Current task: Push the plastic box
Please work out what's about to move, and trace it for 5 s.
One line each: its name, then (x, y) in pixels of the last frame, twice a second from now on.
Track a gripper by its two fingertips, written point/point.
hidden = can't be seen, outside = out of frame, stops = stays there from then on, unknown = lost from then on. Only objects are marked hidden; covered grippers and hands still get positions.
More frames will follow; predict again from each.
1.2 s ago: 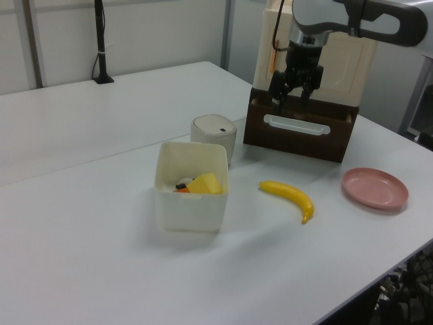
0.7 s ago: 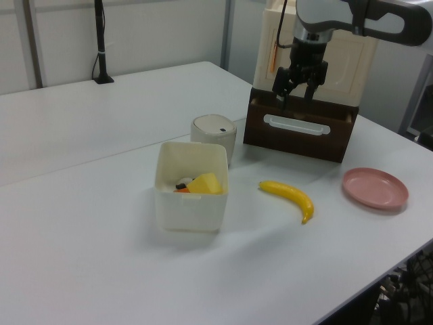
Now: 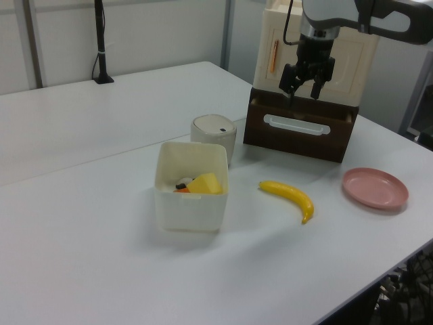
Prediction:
gripper: (314, 98)/(289, 106) (315, 98)/(290, 106) (313, 98)/(289, 106) (300, 108)/(285, 120) (285, 129)/(282, 144) (263, 143)/(260, 159) (250, 149)/(249, 166) (248, 154)/(248, 171) (244, 162)/(244, 180) (243, 163)/(244, 181) (241, 167)/(242, 185)

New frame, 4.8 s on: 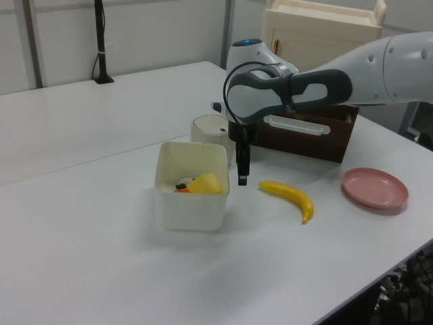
white plastic box: (191, 186) (191, 186) (191, 186) (191, 186) (186, 186) (178, 185) (169, 184) (162, 184) stops
purple cube: hidden hidden hidden hidden hidden hidden hidden hidden hidden (317, 216) (275, 219)
gripper: (241, 167)/(242, 184) (241, 166)/(242, 184) (236, 168)/(237, 186) (232, 166)/(233, 183) (227, 170)/(228, 188) (219, 168)/(221, 187) (209, 160)/(210, 180) (203, 158)/(203, 179) (244, 153)/(245, 173) (266, 144)/(270, 164) (267, 146)/(270, 165)

